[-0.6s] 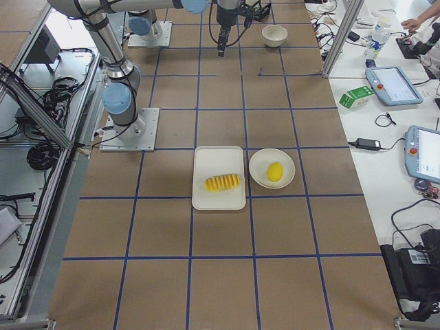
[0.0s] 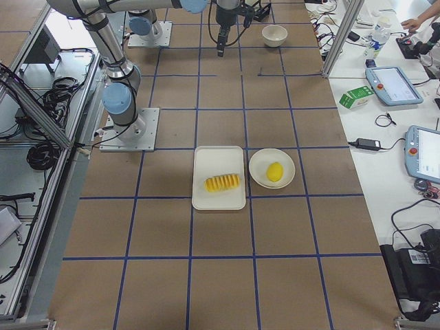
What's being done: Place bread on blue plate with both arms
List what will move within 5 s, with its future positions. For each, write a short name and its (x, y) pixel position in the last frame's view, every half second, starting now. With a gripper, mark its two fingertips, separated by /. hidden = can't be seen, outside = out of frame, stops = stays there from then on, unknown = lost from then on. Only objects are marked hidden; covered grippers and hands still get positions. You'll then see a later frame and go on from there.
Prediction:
ridged yellow bread roll: (222, 183) (222, 183) (222, 183) (222, 183) (222, 183) (222, 183) (222, 183) (221, 180) (220, 176) (219, 171) (222, 142)
left gripper: (220, 56)/(220, 52) (221, 84)/(221, 79) (222, 111)/(222, 106) (224, 142)/(225, 135) (228, 170)/(228, 162) (232, 186)/(232, 177) (232, 191)/(232, 180) (232, 188)/(232, 177) (231, 183)/(231, 173) (230, 176)/(230, 167) (232, 148)/(232, 139)

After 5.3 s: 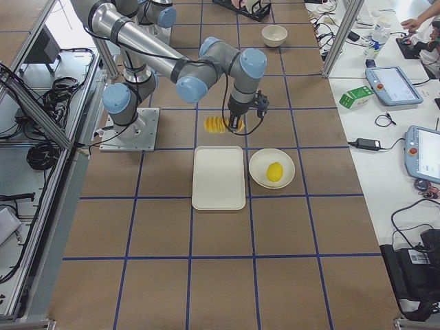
ridged yellow bread roll: (223, 124) (222, 98) (221, 77) (221, 68) (221, 59) (225, 59) (230, 59) (233, 59) (234, 61) (236, 62) (237, 67)
blue plate: hidden hidden hidden hidden (241, 39) (241, 54) (240, 65) (239, 71) stops
left gripper: (233, 131)/(234, 122) (231, 104)/(232, 96) (230, 82)/(231, 75) (230, 73)/(231, 66) (230, 63)/(230, 57) (233, 62)/(234, 56) (237, 62)/(238, 56) (239, 62)/(241, 56) (240, 64)/(241, 58) (240, 66)/(242, 60) (241, 68)/(243, 62)
right gripper: outside outside outside outside (241, 27)/(241, 31) (241, 43)/(241, 46) (240, 54)/(240, 57) (239, 59)/(239, 63) stops

